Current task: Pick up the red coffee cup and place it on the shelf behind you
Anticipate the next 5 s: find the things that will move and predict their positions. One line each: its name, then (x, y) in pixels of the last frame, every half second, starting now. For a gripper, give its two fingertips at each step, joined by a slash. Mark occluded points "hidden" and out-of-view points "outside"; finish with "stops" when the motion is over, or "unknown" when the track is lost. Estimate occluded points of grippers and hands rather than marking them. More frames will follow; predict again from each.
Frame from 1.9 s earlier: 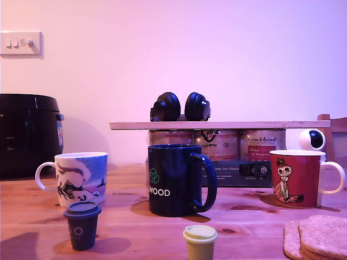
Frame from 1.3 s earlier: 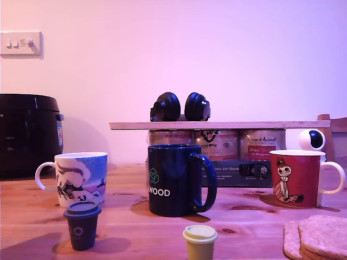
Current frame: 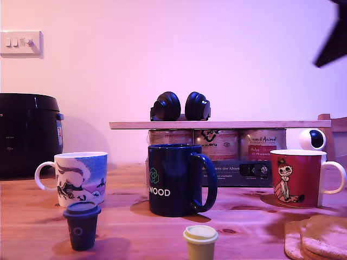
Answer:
red coffee cup: (301, 178) (301, 178) (301, 178) (301, 178) (301, 178) (302, 175) (302, 172) (295, 137) (283, 103) (272, 101) (260, 99)
black robot gripper: (318, 67)/(315, 64) (286, 99)/(281, 96) (289, 120)/(285, 118) (290, 152)/(290, 147) (291, 185)/(294, 177) (290, 181)/(294, 173) (289, 177)/(294, 170) (281, 140)/(286, 135) (268, 104)/(272, 101) (257, 103)/(261, 100) (245, 101)/(250, 98)

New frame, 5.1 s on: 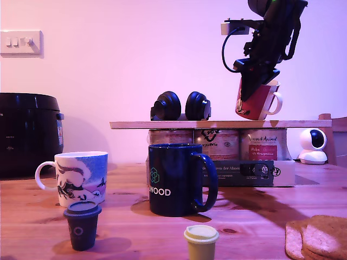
red coffee cup: (258, 99) (257, 100) (257, 101) (256, 101) (255, 101) (255, 101) (254, 102) stops
black robot gripper: (243, 101)/(247, 98) (243, 99)/(248, 95) (242, 97)/(249, 92) (241, 95)/(250, 90) (240, 84)/(249, 81) (240, 64)/(248, 63) (238, 55)/(242, 53) (235, 49)/(234, 47) (239, 43)/(237, 41) (268, 29)/(265, 27) (302, 26)/(300, 23)

